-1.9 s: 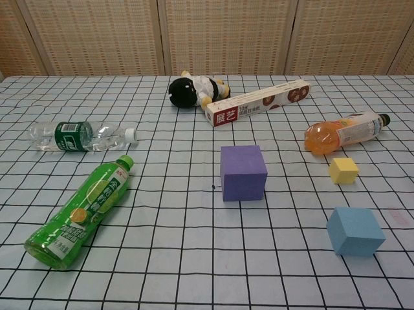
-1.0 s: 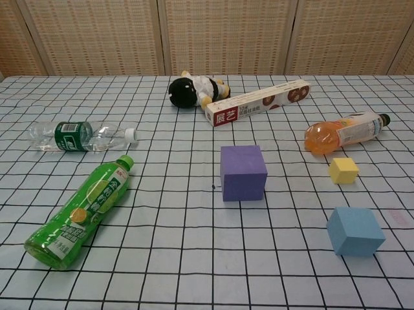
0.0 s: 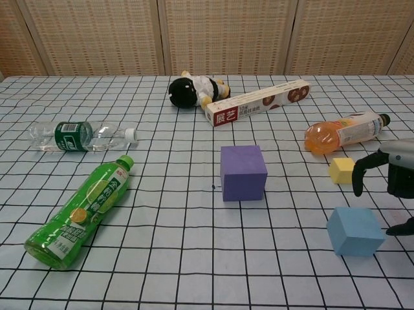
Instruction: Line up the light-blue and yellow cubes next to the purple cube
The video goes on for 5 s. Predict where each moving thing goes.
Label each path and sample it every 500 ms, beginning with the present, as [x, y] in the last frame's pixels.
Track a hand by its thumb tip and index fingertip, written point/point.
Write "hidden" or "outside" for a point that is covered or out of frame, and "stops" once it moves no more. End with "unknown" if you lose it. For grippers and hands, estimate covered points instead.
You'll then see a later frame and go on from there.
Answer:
light-blue cube: [355, 231] [342, 231] [342, 230] [341, 233] [338, 224] [326, 196] [306, 181] [291, 178] [288, 176] [285, 176] [283, 177]
robot hand: [387, 232]/[358, 196] [364, 240]/[336, 202] [367, 236]/[340, 198] [359, 247]/[333, 209] [355, 237]/[335, 201] [340, 209]/[328, 175] [317, 194]/[310, 163] [301, 191]/[296, 160] [296, 189]/[292, 159] stops

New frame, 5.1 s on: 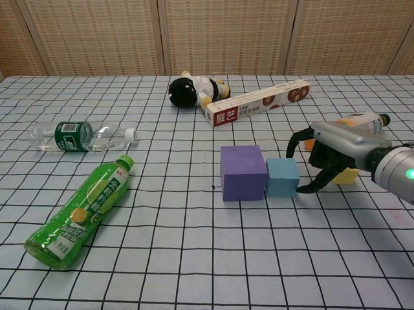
light-blue cube: [282, 177] [282, 177] [282, 177] [281, 177] [279, 176] [277, 175] [272, 176] stops
robot hand: [297, 190]/[289, 160] [307, 191]/[291, 153] [317, 163]/[303, 168] [313, 170]/[300, 183] [307, 168]/[295, 178] [303, 166]/[293, 173] [297, 168]/[287, 174] [308, 172]/[296, 166] [340, 173]/[325, 146] [354, 179]/[338, 152] [353, 180]/[342, 157]

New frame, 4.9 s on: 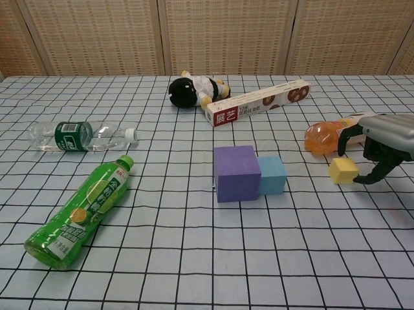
yellow cube: [343, 170] [345, 174] [327, 174] [311, 174] [302, 174] [299, 175] [298, 175] [297, 176] [294, 176] stops
robot hand: [353, 180]/[341, 156] [351, 181]/[344, 161] [332, 180]/[327, 161] [316, 180]/[312, 161] [306, 181]/[303, 161] [301, 181]/[298, 161] [300, 181]/[297, 162] [303, 182]/[299, 162] [312, 184]/[303, 160] [323, 174]/[315, 171] [319, 174]/[310, 178]

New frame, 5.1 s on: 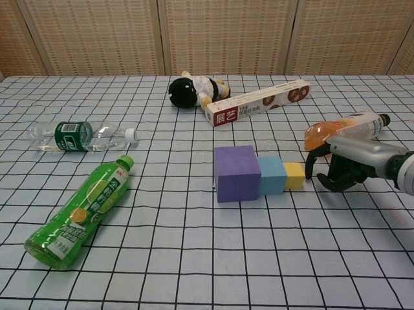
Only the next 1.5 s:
robot hand: [318, 174]/[308, 179] [312, 177]/[301, 176] [315, 177]/[301, 178] [399, 151]/[388, 127]

